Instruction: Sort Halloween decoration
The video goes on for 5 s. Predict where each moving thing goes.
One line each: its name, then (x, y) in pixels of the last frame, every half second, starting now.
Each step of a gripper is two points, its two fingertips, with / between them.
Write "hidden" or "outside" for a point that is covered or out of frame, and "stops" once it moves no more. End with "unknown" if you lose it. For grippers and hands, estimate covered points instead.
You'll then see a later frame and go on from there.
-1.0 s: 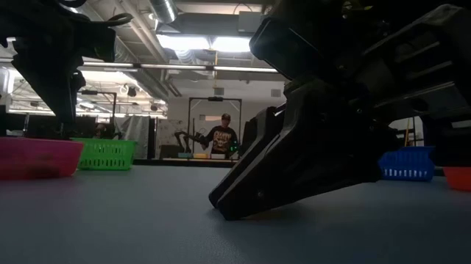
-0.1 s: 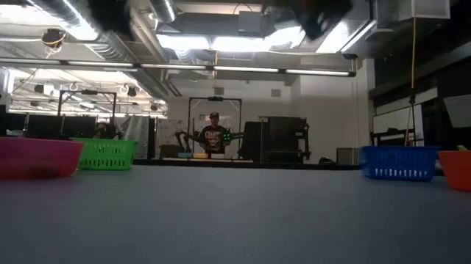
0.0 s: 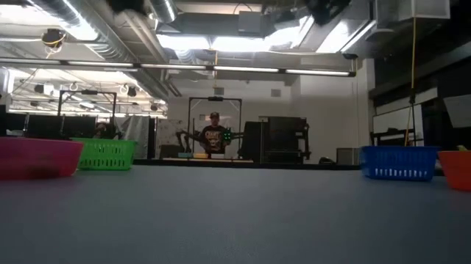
small orange Halloween decoration: (333, 10) hidden (394, 4) hidden hidden hidden hidden hidden hidden hidden hidden
robot's left gripper: (147, 19)/(140, 3) outside (126, 16)/(117, 4) (127, 42)/(121, 34) (122, 46)/(114, 40) (122, 70)/(115, 65) (125, 73)/(119, 68) (127, 76)/(120, 71) stops
robot's right gripper: outside outside outside (434, 45)/(421, 53) outside outside outside outside (391, 5)/(377, 18) outside (353, 15)/(352, 16)

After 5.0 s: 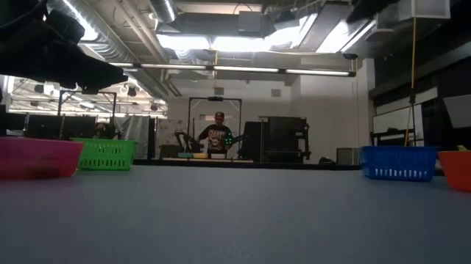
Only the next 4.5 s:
robot's right gripper: (353, 15)/(352, 16) (368, 56)/(368, 56) (372, 59)/(372, 59) (373, 74)/(372, 74) (367, 75)/(367, 75) stops

